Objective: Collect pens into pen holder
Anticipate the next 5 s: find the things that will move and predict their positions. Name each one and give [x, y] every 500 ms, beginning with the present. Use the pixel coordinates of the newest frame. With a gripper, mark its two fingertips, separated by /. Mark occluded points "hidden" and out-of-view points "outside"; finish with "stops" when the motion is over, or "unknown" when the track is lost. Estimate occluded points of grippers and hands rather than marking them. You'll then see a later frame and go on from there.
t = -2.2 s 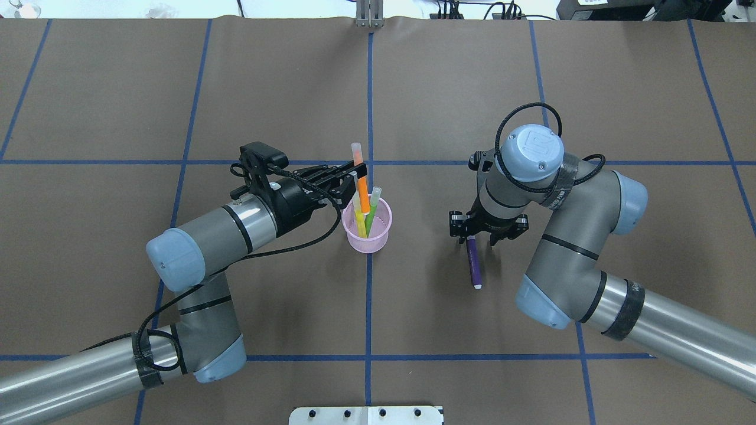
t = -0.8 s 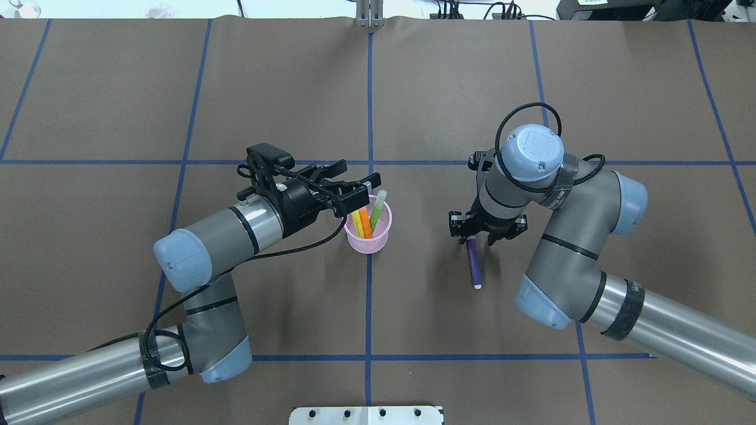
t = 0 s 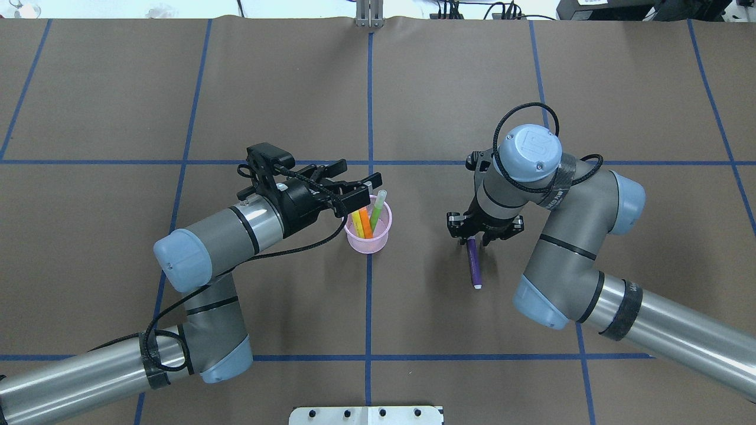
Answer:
purple highlighter pen: [472, 256] [472, 256] [472, 256] [469, 240] [461, 200] [451, 137] [420, 125] [366, 164] [365, 183] [365, 195] [366, 202]
robot's left gripper: [349, 163]/[381, 177] [349, 163]/[381, 176] [349, 163]/[381, 176] [350, 162]/[381, 175] [340, 149]/[371, 161] [283, 120]/[315, 130] [171, 97]/[201, 101] [137, 93]/[167, 95] stops
robot's right gripper: [460, 243]/[480, 244] [459, 245]/[479, 245] [460, 246]/[477, 247] [463, 246]/[470, 247] [454, 189]/[462, 189] [442, 112]/[450, 113] [391, 113]/[400, 112] [356, 147]/[364, 145] [355, 174]/[364, 171] [356, 187]/[364, 184] [357, 190]/[365, 186]

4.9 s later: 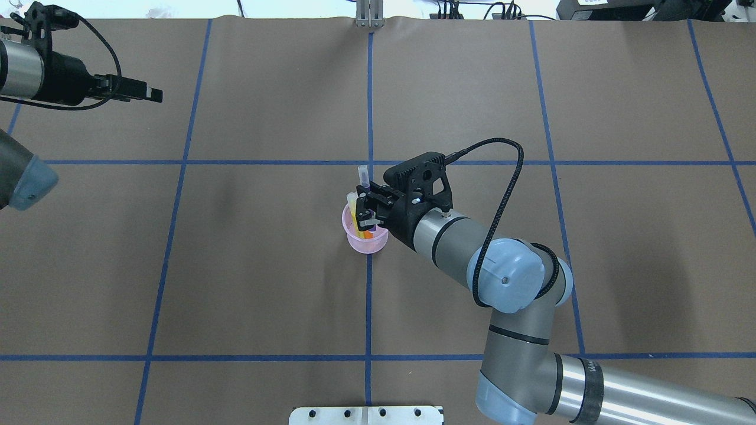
purple highlighter pen: [366, 202] [367, 205] [370, 221] stops
robot's left gripper: [133, 97]/[163, 98] [133, 98]/[162, 99] [121, 90]/[151, 90] [46, 62]/[80, 64] outside outside outside outside outside outside outside
robot's right gripper: [357, 189]/[365, 186] [354, 190]/[365, 186] [336, 194]/[378, 177] [374, 172]/[421, 159] [498, 153]/[549, 149] [552, 151]/[604, 150] [636, 133]/[688, 126] outside outside outside outside

